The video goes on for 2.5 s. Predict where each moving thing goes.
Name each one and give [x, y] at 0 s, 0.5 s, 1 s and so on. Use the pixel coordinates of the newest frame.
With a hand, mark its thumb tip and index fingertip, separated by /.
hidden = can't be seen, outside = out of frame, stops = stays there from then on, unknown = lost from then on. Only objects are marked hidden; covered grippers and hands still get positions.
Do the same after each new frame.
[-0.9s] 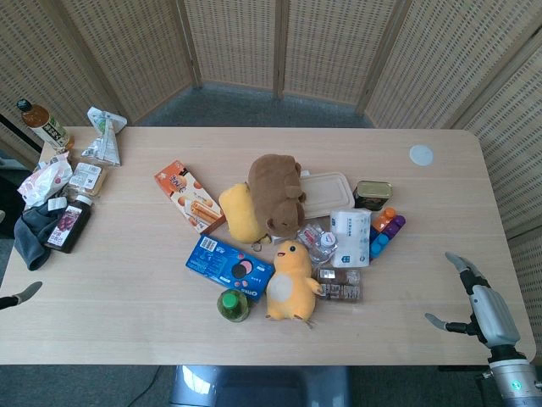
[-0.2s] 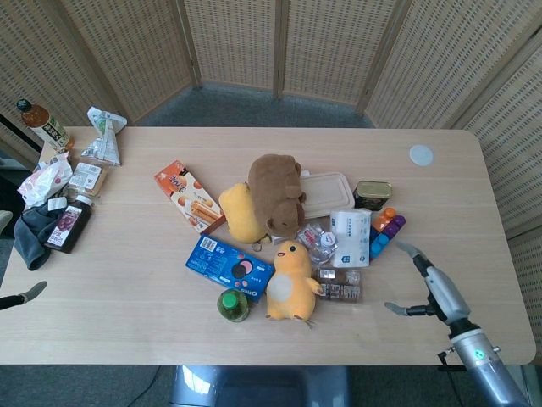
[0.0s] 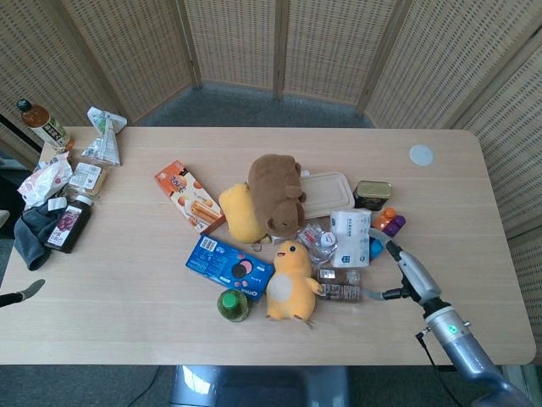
clear box of brown snacks: [339, 285] [339, 285] [339, 285] [339, 286] [341, 294] [342, 296]
right robot hand: [362, 290]/[365, 230] [329, 282]/[333, 222] [309, 273]/[315, 215] [311, 265]/[318, 213] [318, 263]/[323, 232] [310, 255]/[319, 228]

